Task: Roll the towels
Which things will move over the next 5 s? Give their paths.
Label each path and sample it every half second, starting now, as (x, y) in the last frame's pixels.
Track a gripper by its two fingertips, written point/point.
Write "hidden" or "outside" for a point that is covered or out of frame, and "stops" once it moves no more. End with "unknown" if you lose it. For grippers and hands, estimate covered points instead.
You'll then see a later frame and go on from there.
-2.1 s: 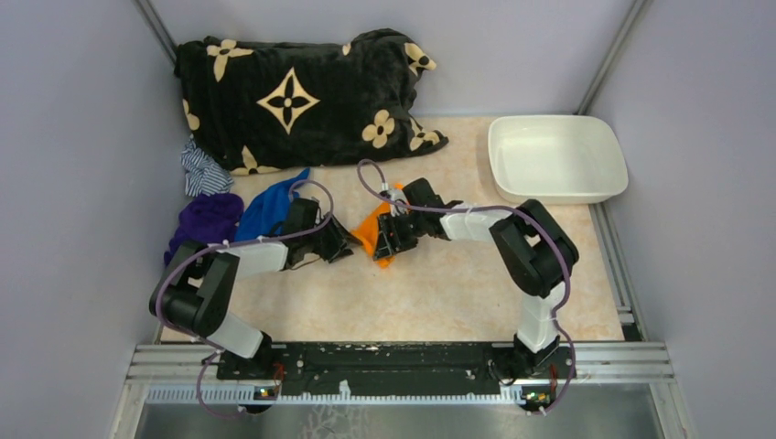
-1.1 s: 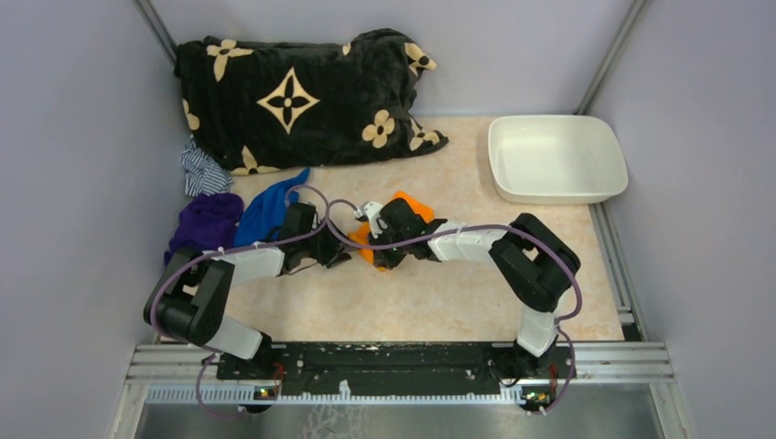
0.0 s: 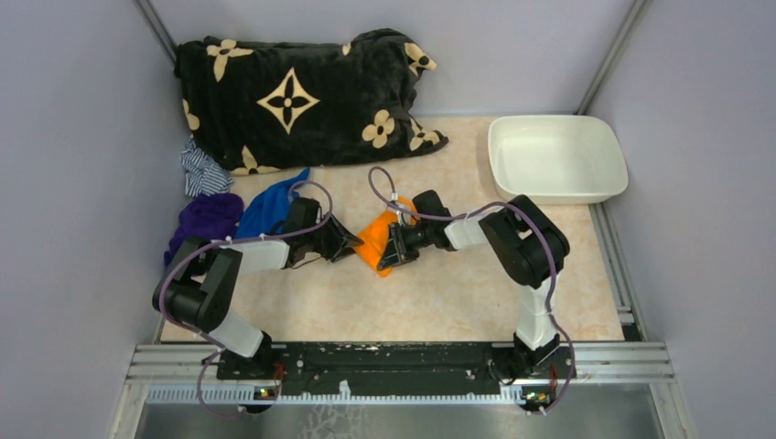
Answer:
orange towel: (388, 236) (392, 233) (392, 233) (390, 232) (389, 233) (377, 248) stops
robot's left gripper: (354, 250)/(361, 242) (355, 249)/(359, 244) (355, 249)/(359, 244) (355, 249)/(359, 244) (354, 248)/(361, 240) (330, 263)/(345, 250) (334, 269)/(348, 255) (342, 260)/(351, 252) (342, 260)/(349, 255) (324, 269)/(340, 259) (339, 271)/(352, 262)

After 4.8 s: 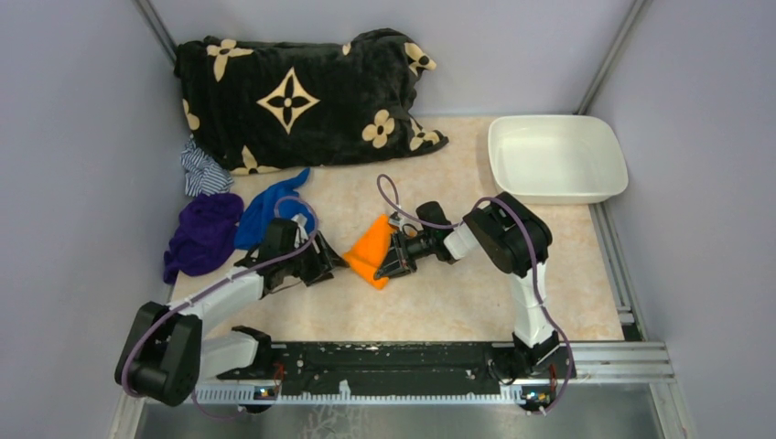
orange towel: (377, 252) (380, 252) (381, 249) (381, 248) (381, 245) (378, 241) stops
robot's left gripper: (334, 274)/(348, 265) (347, 266)/(358, 258) (352, 262)/(360, 255) (352, 262)/(360, 254) (353, 261)/(361, 253) (353, 259)/(362, 252) (353, 259)/(362, 252) (352, 259)/(360, 252) (352, 259)/(360, 252) (352, 259)/(359, 252) (346, 256)/(356, 248)
robot's right gripper: (375, 277)/(376, 278) (376, 278)/(376, 278) (375, 272)/(385, 272) (366, 280)/(373, 268) (373, 278)/(381, 264) (374, 271)/(382, 255) (378, 274)/(385, 258) (377, 267)/(385, 251) (379, 271)/(387, 252) (382, 260)/(390, 242) (375, 264)/(376, 263)

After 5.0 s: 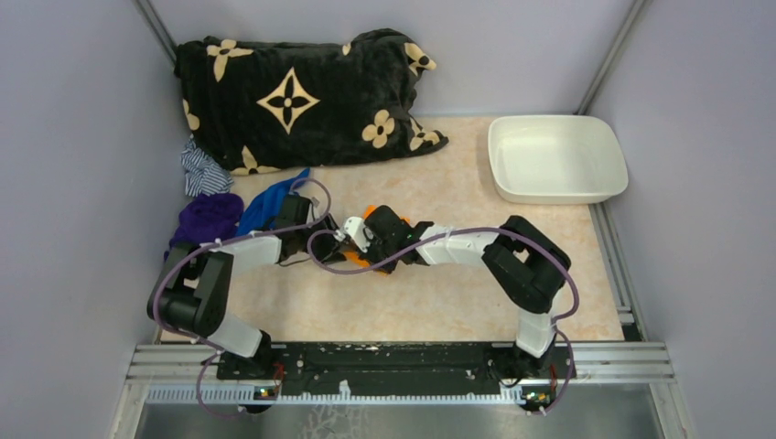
orange towel: (377, 240) (370, 253) (369, 258) (370, 258) (371, 257) (373, 255) (372, 253) (371, 253) (367, 258) (370, 262) (375, 261)
robot's left gripper: (344, 257)/(355, 248) (331, 273)/(343, 259) (333, 273)/(344, 256) (342, 277)/(351, 263) (347, 267)/(350, 263) (346, 267)/(350, 263) (346, 266)/(350, 262) (340, 263)/(350, 254) (333, 261)/(345, 247) (343, 270)/(354, 258) (354, 264)/(359, 258)
robot's right gripper: (374, 268)/(375, 266) (371, 278)/(372, 277) (368, 283)/(370, 283) (368, 283)/(369, 284) (368, 279)/(379, 273) (366, 282)/(374, 265) (372, 285)/(378, 270) (374, 274)/(374, 272) (369, 279)/(370, 279) (375, 284)/(375, 284) (379, 281)/(389, 276)

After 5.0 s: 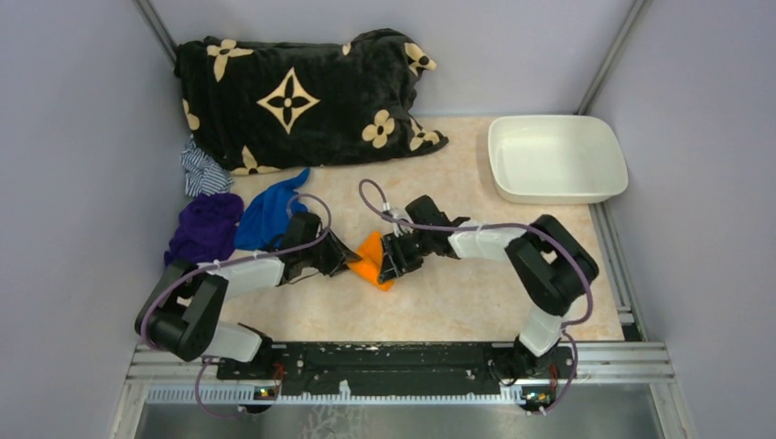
robot's left gripper: (354, 264)/(359, 258) (354, 263)/(361, 257) (354, 263)/(360, 257) (343, 268)/(351, 260) (335, 263)/(349, 248) (340, 271)/(353, 256) (349, 271)/(355, 264) (346, 270)/(352, 265) (346, 270)/(352, 264) (344, 270)/(354, 260) (330, 266)/(345, 250)
robot's right gripper: (379, 281)/(389, 276) (374, 286)/(386, 270) (380, 284)/(388, 271) (380, 281)/(382, 279) (376, 283)/(378, 281) (375, 291)/(376, 290) (376, 292)/(378, 292) (381, 290)/(396, 274) (370, 296)/(380, 274) (378, 291)/(380, 286) (377, 290)/(380, 286)

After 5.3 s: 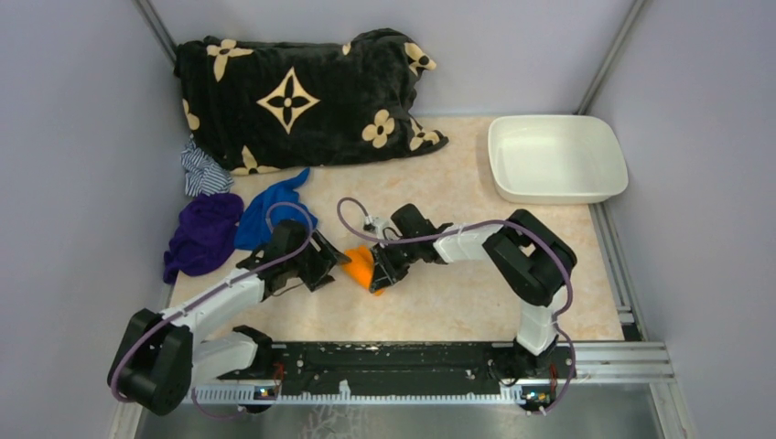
orange towel: (364, 269) (369, 270) (372, 270) (373, 269) (374, 267) (374, 266) (373, 266) hidden (440, 208) hidden hidden
robot's left gripper: (335, 277)/(349, 259) (347, 271)/(359, 255) (357, 266)/(364, 257) (354, 264)/(362, 257) (354, 264)/(362, 257) (354, 264)/(363, 256) (353, 262)/(365, 253) (325, 223)/(342, 212) (279, 186)/(304, 180) (267, 195)/(295, 191) (265, 196)/(294, 191)
robot's right gripper: (372, 290)/(375, 287) (375, 288)/(377, 288) (379, 289)/(383, 289) (390, 284)/(405, 272) (369, 288)/(379, 266) (373, 285)/(380, 264) (377, 279)/(383, 268) (381, 273)/(387, 264) (436, 217)/(444, 212) (525, 152)/(535, 151) (522, 176)/(530, 173)

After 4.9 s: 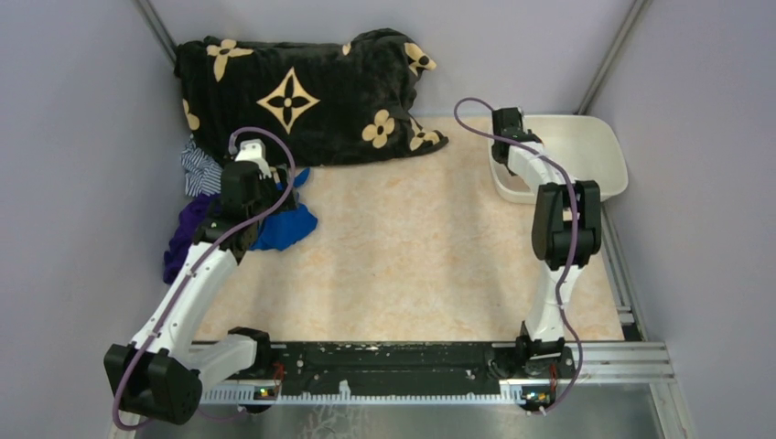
orange towel: hidden (513, 170) (510, 170) (507, 171) (502, 170) (498, 170) (492, 170) (491, 171) (491, 171) hidden hidden
robot's left gripper: (265, 195)/(293, 191) (265, 196)/(294, 192) (268, 199)/(296, 195) (269, 201)/(298, 197) (270, 202)/(299, 198) (272, 203)/(300, 199) (273, 203)/(301, 199) (273, 203)/(301, 199) (273, 203)/(301, 199) (265, 212)/(292, 206) (290, 213)/(299, 211)
robot's right gripper: (530, 170)/(539, 167) (510, 182)/(519, 180) (507, 182)/(516, 181) (501, 182)/(509, 181) (496, 180)/(504, 180) (492, 180)/(500, 180) (486, 181)/(494, 181) (483, 182)/(499, 182) (486, 166)/(509, 166) (448, 180)/(473, 177) (429, 196)/(452, 192)

